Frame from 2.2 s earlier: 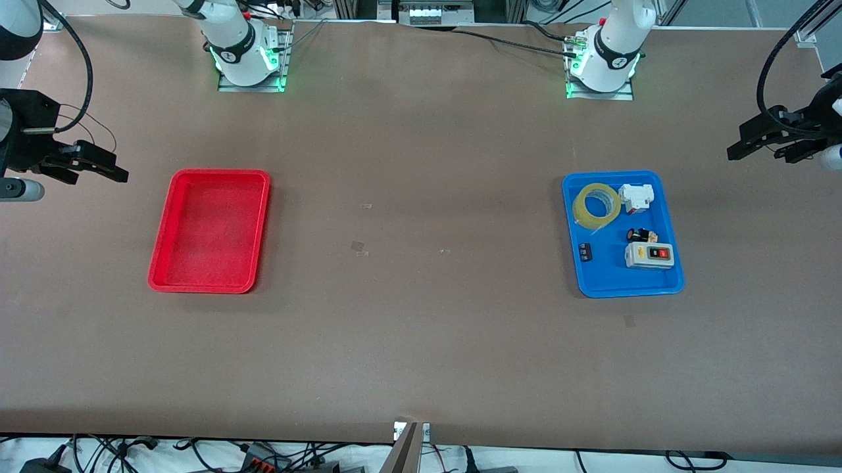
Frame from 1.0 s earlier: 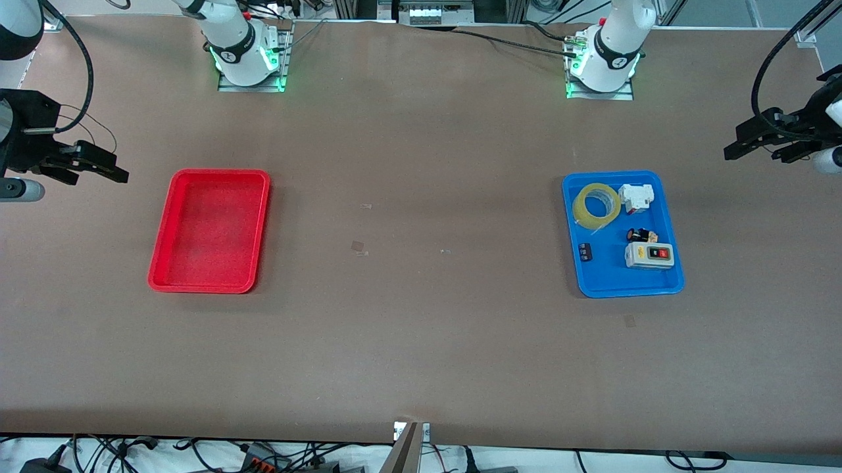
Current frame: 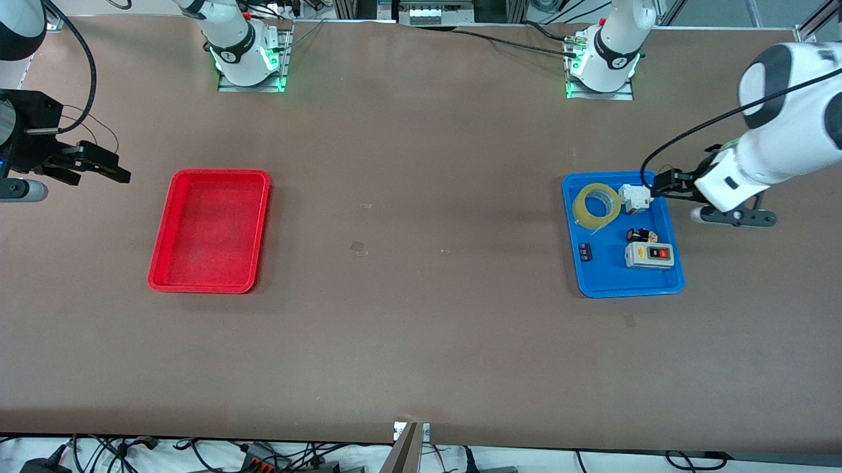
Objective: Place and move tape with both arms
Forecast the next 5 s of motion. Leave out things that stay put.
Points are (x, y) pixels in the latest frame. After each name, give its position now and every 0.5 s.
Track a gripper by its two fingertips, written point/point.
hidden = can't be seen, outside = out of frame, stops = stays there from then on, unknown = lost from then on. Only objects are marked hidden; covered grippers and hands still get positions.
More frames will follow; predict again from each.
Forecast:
yellow tape roll: (596, 206) (596, 206) (596, 206) (595, 206) (595, 206) (599, 209) (569, 214) (470, 216) (411, 215) stops
robot's left gripper: (656, 192)/(698, 196) (622, 194)/(659, 198) (604, 200)/(638, 201) (600, 203)/(628, 204) (612, 205)/(619, 205) (618, 206)/(623, 206) (593, 212)/(598, 211) (479, 211)/(484, 209) (415, 208)/(429, 201) (460, 226)/(493, 206) (553, 226)/(590, 208)
robot's right gripper: (72, 177)/(121, 177) (73, 177)/(121, 177) (73, 177)/(122, 177) (73, 177)/(122, 177) (73, 177)/(122, 177) (73, 177)/(122, 177) (72, 177)/(121, 177) (71, 182)/(120, 182) (70, 192)/(118, 192) (86, 202)/(131, 203) (131, 222)/(173, 220)

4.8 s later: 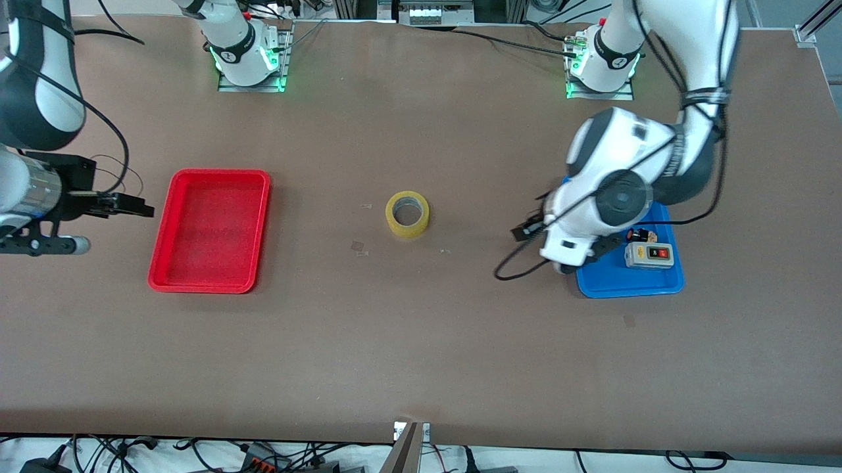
yellow tape roll: (408, 214) (408, 214) (408, 214) (408, 214) (408, 214) (408, 214) (408, 215) (367, 220) (281, 230) (206, 242) (214, 227)
robot's left gripper: (522, 229)/(557, 209) (618, 208)/(660, 196) (699, 181)/(745, 177) (749, 174)/(808, 178) (740, 173)/(798, 177) (741, 153)/(799, 157) (735, 153)/(792, 158) (737, 157)/(794, 161) (735, 158)/(791, 161) (733, 157)/(788, 160) (728, 158)/(784, 161)
robot's right gripper: (104, 212)/(147, 212) (226, 226)/(267, 217) (338, 210)/(374, 205) (361, 219)/(396, 218) (371, 217)/(405, 220) (373, 216)/(406, 219) (385, 215)/(399, 216) (365, 210)/(373, 211) (220, 228)/(229, 230) (182, 235)/(190, 237) (192, 220)/(199, 222)

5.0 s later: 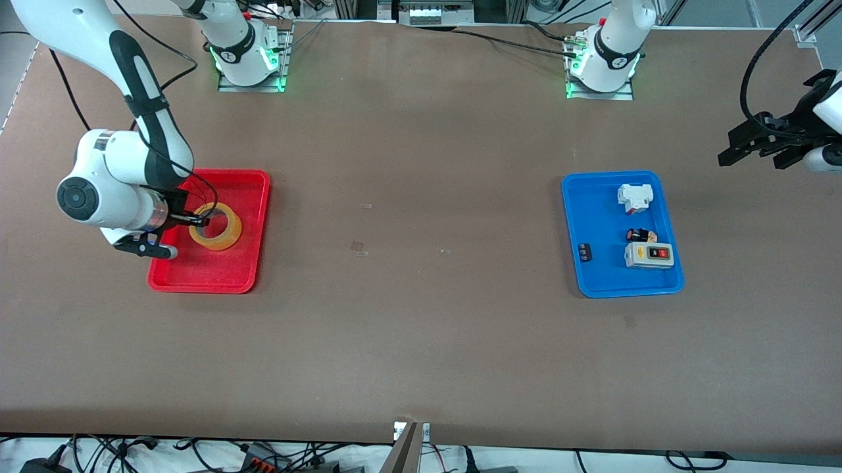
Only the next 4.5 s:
robot's right gripper: (193, 219)/(200, 221) (183, 219)/(204, 221) (104, 216)/(148, 220) (65, 205)/(115, 207) (81, 195)/(129, 195) (75, 191)/(123, 192) (77, 184)/(125, 184) stops

